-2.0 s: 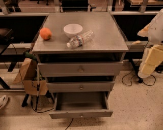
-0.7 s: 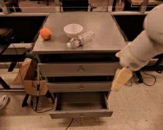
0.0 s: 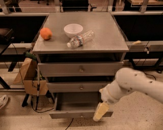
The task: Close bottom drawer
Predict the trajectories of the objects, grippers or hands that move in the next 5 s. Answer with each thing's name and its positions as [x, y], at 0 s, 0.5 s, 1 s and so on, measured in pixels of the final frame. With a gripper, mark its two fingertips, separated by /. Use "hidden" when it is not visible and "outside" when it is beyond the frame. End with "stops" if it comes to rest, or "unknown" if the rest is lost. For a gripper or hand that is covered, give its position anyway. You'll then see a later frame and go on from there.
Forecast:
robot gripper with yellow fingers: [96, 120]/[100, 91] [93, 120]/[99, 93] [94, 119]/[99, 94] [96, 123]/[101, 103] [94, 124]/[97, 114] [93, 124]/[94, 121] [92, 125]/[93, 123] [91, 124]/[92, 122] [89, 119]/[90, 117] [88, 116]/[89, 114] [88, 116]/[89, 114]

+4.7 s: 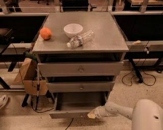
gray drawer with small knob: [81, 105] [81, 105] [81, 105] [81, 104] [81, 102] stops
robot gripper with yellow fingers: [88, 116]/[89, 114] [88, 115]/[89, 114] [88, 115]/[89, 113] [87, 116]/[90, 112] [85, 120]/[91, 109] [86, 118]/[90, 109] [86, 115]/[90, 108] [88, 108]/[89, 106] stops

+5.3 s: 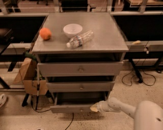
robot gripper with yellow fingers: [90, 109]/[91, 107] [92, 111]/[93, 109] [93, 112]/[94, 110] [92, 111]/[93, 110] [90, 110]/[92, 108] [88, 113]/[91, 107] [88, 117]/[93, 105] [88, 116]/[93, 105] [89, 111]/[92, 105] [90, 108]/[91, 106] [89, 106]/[90, 105]

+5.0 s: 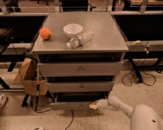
gray drawer with small knob: [81, 100] [81, 100] [81, 100] [81, 98] [81, 98] [81, 98] [81, 97] stops
robot gripper with yellow fingers: [89, 106]/[90, 105] [89, 106]/[90, 105] [89, 106]/[90, 105] [87, 110]/[91, 103] [87, 110]/[92, 102] [87, 109]/[92, 102] [88, 107]/[93, 102] [88, 105]/[91, 101] [88, 103]/[90, 100] [87, 102]/[89, 100] [87, 105]/[91, 99]

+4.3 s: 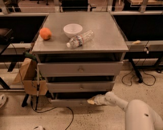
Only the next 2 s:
robot gripper with yellow fingers: [88, 102]/[89, 100] [87, 104]/[90, 99] [86, 106]/[92, 98] [86, 108]/[93, 98] [85, 108]/[93, 98]

